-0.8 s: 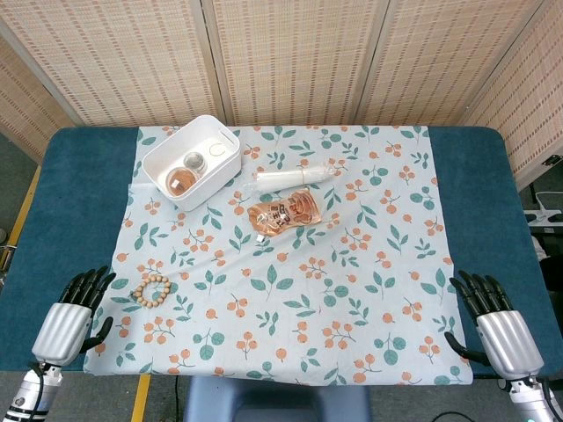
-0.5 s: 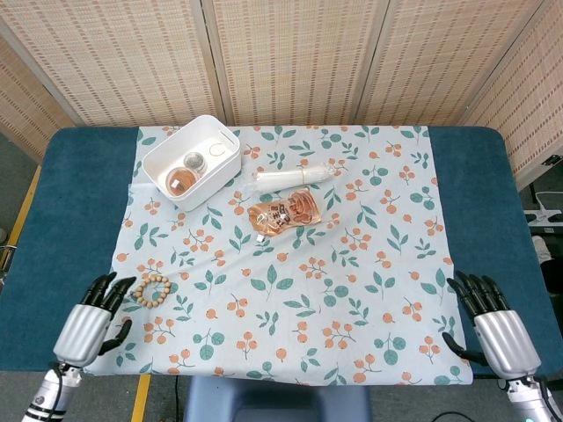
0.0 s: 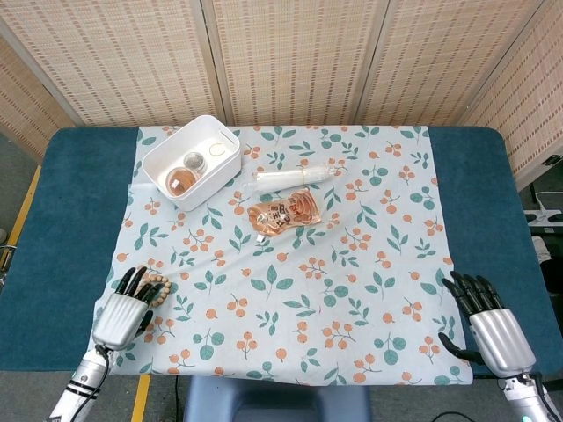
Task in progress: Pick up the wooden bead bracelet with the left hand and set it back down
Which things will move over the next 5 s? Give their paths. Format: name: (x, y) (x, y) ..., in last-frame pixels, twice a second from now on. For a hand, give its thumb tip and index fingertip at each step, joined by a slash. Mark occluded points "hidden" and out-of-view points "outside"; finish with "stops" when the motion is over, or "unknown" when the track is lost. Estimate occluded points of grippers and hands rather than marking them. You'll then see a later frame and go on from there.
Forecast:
wooden bead bracelet: (152, 291) (152, 291) (151, 295) (150, 296) (149, 296) (145, 298) hidden (143, 263) (119, 242) (111, 234) (109, 235)
left robot hand: (150, 312)/(162, 285) (153, 315)/(165, 290) (153, 311)/(161, 293) (150, 309)/(155, 294) (151, 308)/(157, 295) (151, 304)/(154, 295) (138, 295)/(143, 279) (141, 249)/(147, 266) (121, 233)/(134, 245) (113, 224)/(124, 237) (108, 225)/(120, 237)

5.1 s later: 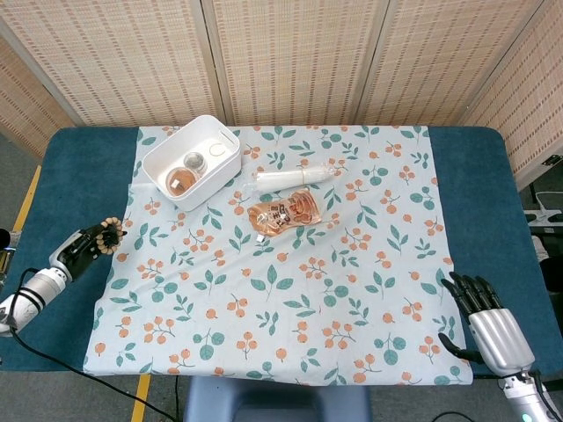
wooden bead bracelet: (109, 236) (116, 235) (121, 238) (122, 240) (120, 241) (121, 242) (119, 242) (121, 242) (131, 249) (169, 273) (171, 275)
left robot hand: (107, 225)/(120, 237) (115, 227)/(123, 236) (120, 229)/(130, 240) (118, 229)/(130, 241) (113, 229)/(127, 242) (117, 231)/(130, 242) (121, 233)/(137, 242) (120, 237)/(149, 241) (128, 258)/(154, 250) (148, 284)/(163, 271) (129, 273)/(131, 242)

